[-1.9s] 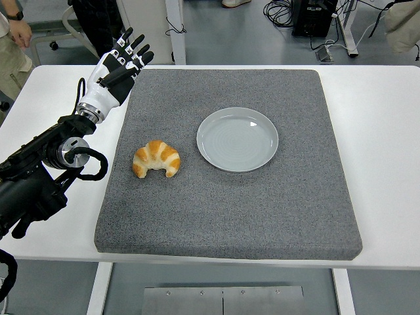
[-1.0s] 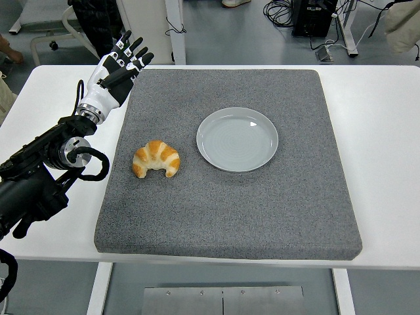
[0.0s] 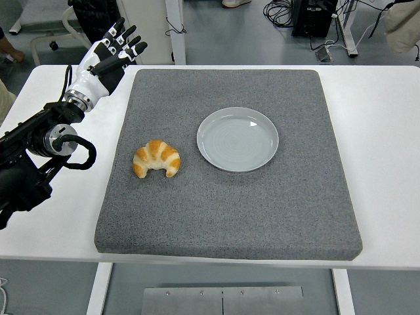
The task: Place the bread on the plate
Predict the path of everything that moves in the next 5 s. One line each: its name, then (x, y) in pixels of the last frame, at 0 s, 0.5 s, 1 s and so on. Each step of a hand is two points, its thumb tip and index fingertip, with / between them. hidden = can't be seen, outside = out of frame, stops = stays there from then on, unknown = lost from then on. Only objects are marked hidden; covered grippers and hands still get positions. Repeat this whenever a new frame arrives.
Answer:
croissant: (156, 157) (156, 157) (156, 157) (156, 157) (156, 157) (156, 157) (156, 157) (158, 157) (155, 143) (133, 93) (134, 55)
white and black robot hand: (146, 44)/(123, 18) (155, 60)/(141, 15) (152, 115)/(156, 56) (147, 158)/(160, 98) (151, 171)/(164, 113) (161, 172)/(171, 116) (165, 174)/(176, 122) (166, 171)/(177, 141) (164, 154)/(174, 132) (144, 105)/(154, 82) (146, 69)/(158, 45)

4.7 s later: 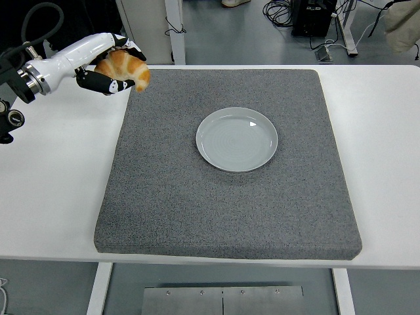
croissant: (122, 70) (142, 45) (230, 65) (235, 103) (234, 129) (226, 133) (224, 130) stops
white and black robot hand: (134, 83)/(145, 59) (154, 60)/(167, 35) (239, 81)/(255, 60) (243, 115)/(258, 97) (241, 140)/(255, 123) (234, 144)/(247, 126) (233, 141)/(245, 119) (233, 142)/(247, 111) (233, 142)/(246, 100) (235, 125)/(240, 67) (229, 78)/(213, 24)

